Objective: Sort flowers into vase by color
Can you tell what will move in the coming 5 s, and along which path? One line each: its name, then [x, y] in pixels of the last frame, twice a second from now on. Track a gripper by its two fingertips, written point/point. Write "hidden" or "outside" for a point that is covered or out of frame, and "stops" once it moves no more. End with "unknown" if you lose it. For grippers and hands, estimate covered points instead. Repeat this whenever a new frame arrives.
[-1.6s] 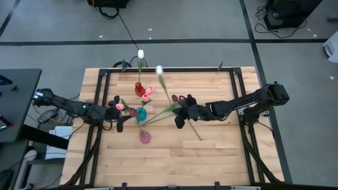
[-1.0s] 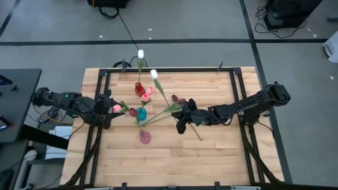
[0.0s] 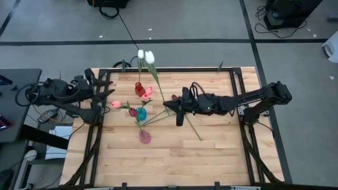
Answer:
white tulip: [157, 80] [149, 85] [142, 90] [135, 95] [132, 100] [132, 90] [132, 75] [133, 61] stops
robot's left gripper: [114, 82]/[116, 90] [132, 94]/[133, 102] [142, 97]/[142, 105] [141, 96]/[141, 104] [138, 101]/[138, 102] [129, 85]/[129, 85] [128, 73]/[128, 73] [134, 65]/[134, 65] [137, 65]/[137, 65] [137, 65]/[137, 66] [136, 68]/[136, 68]
robot's right gripper: [164, 103]/[164, 103] [152, 103]/[152, 103] [141, 111]/[141, 111] [142, 111]/[142, 111] [142, 111]/[142, 111] [154, 112]/[156, 105] [172, 109]/[175, 103] [179, 108]/[182, 104] [179, 109]/[182, 104] [177, 103]/[179, 97] [177, 97]/[179, 91]

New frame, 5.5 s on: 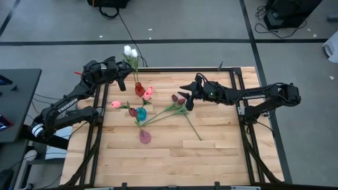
white tulip: [132, 63] [132, 66] [132, 68] [128, 76] [127, 77] [129, 74] [131, 70] [134, 66] stops
robot's left gripper: [133, 69]/[134, 69] [133, 67]/[133, 67] [135, 74]/[135, 74] [134, 75]/[136, 79] [130, 75]/[133, 79] [124, 78]/[128, 82] [127, 76]/[131, 80] [121, 73]/[123, 79] [126, 74]/[128, 80] [132, 76]/[133, 81] [132, 76]/[133, 81]
robot's right gripper: [178, 92]/[180, 87] [178, 92]/[180, 87] [178, 91]/[180, 86] [178, 91]/[180, 86] [178, 88]/[181, 83] [179, 86]/[181, 81] [178, 87]/[180, 82] [178, 90]/[180, 85] [186, 111]/[188, 107] [185, 122]/[187, 118] [186, 120]/[187, 119]

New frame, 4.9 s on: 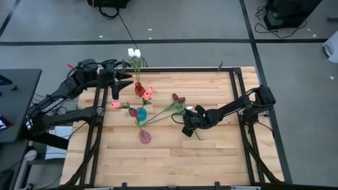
white tulip: [171, 115] [171, 115] [171, 115] [170, 115] [170, 115] [170, 115] [170, 115] [173, 109] [187, 92] [193, 97] [194, 97]
dark purple tulip: [186, 116] [186, 116] [187, 115] [187, 113] [186, 113] [186, 113] [186, 113] [187, 106] [187, 85] [182, 82] [173, 87]
dark purple tulip: [165, 110] [165, 110] [165, 109] [163, 110] [163, 110] [163, 110] [161, 112] [162, 107] [170, 90] [163, 103] [162, 102]
robot's left gripper: [132, 76]/[133, 81] [132, 76]/[133, 81] [132, 76]/[133, 81] [131, 74]/[132, 79] [130, 73]/[131, 79] [136, 79]/[137, 85] [139, 80]/[140, 85] [139, 76]/[140, 82] [142, 73]/[143, 80] [142, 72]/[143, 78] [147, 75]/[147, 81]
robot's right gripper: [186, 121]/[187, 119] [187, 118]/[187, 118] [187, 119]/[188, 117] [188, 115]/[188, 115] [188, 108]/[188, 108] [186, 116]/[187, 114] [188, 117]/[189, 114] [191, 108]/[191, 108] [194, 84]/[194, 83] [195, 80]/[195, 80] [179, 89]/[179, 89]

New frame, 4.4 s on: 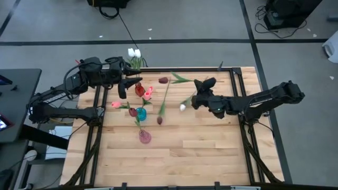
dark purple tulip: [184, 81] [175, 86] [166, 91] [157, 96] [147, 93] [125, 89] [120, 106] [130, 126] [134, 131] [123, 135] [111, 140]
robot's left gripper: [141, 71]/[142, 78] [146, 75]/[146, 81] [154, 86]/[153, 94] [163, 95]/[163, 103] [163, 98]/[163, 100] [146, 92]/[146, 92] [125, 112]/[125, 113] [139, 131]/[138, 132] [139, 132]/[139, 132] [132, 127]/[132, 128] [118, 149]/[118, 150]
robot's right gripper: [195, 80]/[195, 80] [182, 87]/[182, 87] [174, 91]/[174, 90] [160, 97]/[160, 96] [158, 96]/[158, 96] [169, 95]/[169, 89] [183, 95]/[183, 90] [189, 95]/[190, 91] [186, 99]/[186, 95] stops

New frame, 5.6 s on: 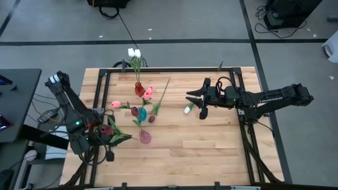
dark purple tulip: [118, 135] [120, 131] [126, 125] [129, 125] [139, 122] [146, 131] stops
robot's left gripper: [132, 137]/[132, 138] [134, 131]/[134, 132] [136, 126]/[137, 127] [138, 129]/[138, 129] [143, 128]/[144, 130] [141, 125]/[143, 131] [131, 122]/[131, 130] [125, 112]/[125, 120] [123, 108]/[123, 116] stops
robot's right gripper: [186, 97]/[186, 93] [186, 96]/[186, 92] [186, 97]/[186, 92] [186, 97]/[186, 92] [186, 97]/[187, 93] [186, 97]/[187, 93] [189, 97]/[191, 93] [196, 99]/[199, 93] [196, 101]/[196, 95] [196, 100]/[196, 95] [197, 98]/[196, 94]

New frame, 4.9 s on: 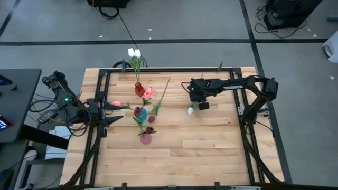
white tulip: [195, 96] [196, 96] [196, 96] [190, 97] [178, 95] [166, 89] [155, 83] [147, 79] [144, 78] stops
robot's left gripper: [123, 108]/[123, 116] [123, 108]/[123, 116] [123, 108]/[124, 116] [123, 108]/[124, 116] [123, 107]/[123, 115] [115, 97]/[115, 105] [109, 89]/[109, 98] stops
robot's right gripper: [197, 99]/[197, 94] [197, 97]/[195, 93] [197, 99]/[194, 97] [193, 98]/[192, 98] [174, 98]/[174, 97] [156, 86]/[156, 86] [146, 81]/[146, 81] [145, 78]/[145, 77] [144, 79]/[144, 78] [141, 85]/[140, 80] [153, 87]/[152, 80]

